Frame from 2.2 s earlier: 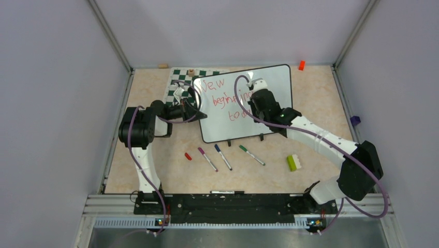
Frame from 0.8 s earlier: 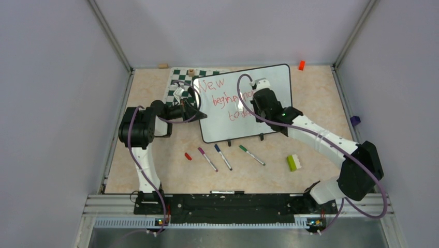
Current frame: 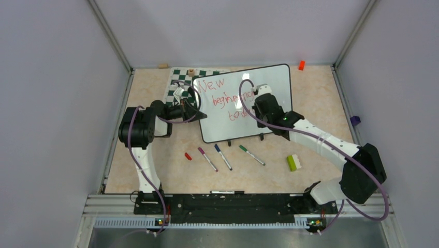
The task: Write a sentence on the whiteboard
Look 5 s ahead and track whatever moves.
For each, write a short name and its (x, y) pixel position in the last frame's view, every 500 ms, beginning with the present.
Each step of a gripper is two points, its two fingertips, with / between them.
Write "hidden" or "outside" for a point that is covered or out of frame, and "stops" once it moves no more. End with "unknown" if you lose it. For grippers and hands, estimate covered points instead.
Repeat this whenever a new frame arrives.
red whiteboard marker: (257, 110) (260, 110) (262, 111) (265, 112) (268, 111) (270, 111) stops
robot's left gripper: (206, 115)/(206, 115) (206, 115)/(206, 115) (206, 115)/(206, 115) (205, 113)/(206, 120) (197, 108)/(200, 116) (194, 106)/(197, 115) (177, 98)/(190, 102) (153, 129)/(167, 120) (172, 154)/(183, 142) (178, 155)/(185, 148) (181, 157)/(188, 150)
robot's right gripper: (260, 118)/(261, 117) (257, 121)/(259, 121) (258, 113)/(259, 113) (259, 113)/(261, 112) (265, 111)/(266, 111) (267, 110)/(269, 109) (267, 110)/(269, 110) (267, 111)/(269, 111) (271, 113)/(273, 112) stops

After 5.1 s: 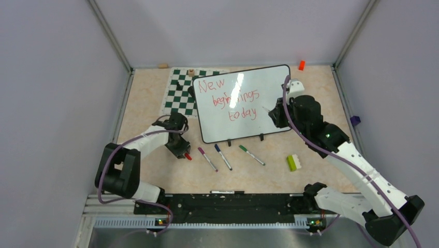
red whiteboard marker: (273, 113) (255, 123) (238, 133) (226, 137) (221, 135) (220, 135) (220, 134) (219, 135) (221, 136) (223, 139) (228, 141)
red marker cap: (188, 156) (195, 146) (202, 135) (206, 129) (205, 128) (205, 128) (206, 128) (206, 128) (209, 130) (212, 133) (217, 139)
robot's left gripper: (184, 157)/(188, 153) (189, 147)/(189, 147) (203, 133)/(203, 133) (203, 127)/(203, 127) (203, 127)/(203, 127) (203, 126)/(203, 126) (203, 127)/(203, 127) (204, 127)/(204, 127) (207, 129)/(207, 129) (210, 132)/(210, 132) (213, 141)/(214, 136)
robot's right gripper: (271, 112)/(273, 112) (263, 123)/(264, 123) (233, 138)/(234, 137) (225, 134)/(226, 133) (222, 136)/(223, 135) (220, 134)/(222, 133) (219, 135)/(221, 134) (217, 133)/(218, 132) (216, 133)/(217, 133) (218, 136)/(219, 135) (222, 139)/(223, 139)

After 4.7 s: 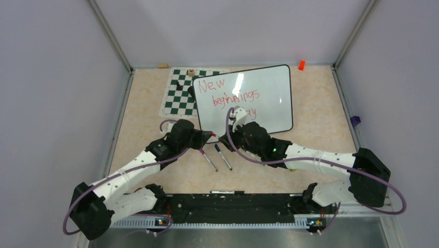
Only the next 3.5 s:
red whiteboard marker: (224, 140) (231, 143) (243, 155) (247, 162) (249, 168) stops
red marker cap: (213, 134) (220, 143) (236, 162) stops
robot's left gripper: (212, 134)/(212, 134) (213, 146)/(217, 137) (197, 145)/(204, 138) (182, 142)/(189, 138) (174, 139)/(191, 134) (167, 133)/(187, 131) (145, 130)/(163, 124) (150, 126)/(168, 123)
robot's right gripper: (219, 138)/(220, 137) (229, 144)/(230, 143) (242, 160)/(243, 159) (243, 160)/(245, 159) (242, 150)/(260, 142) (280, 127)/(302, 128) (300, 125)/(321, 130) (297, 123)/(317, 126)

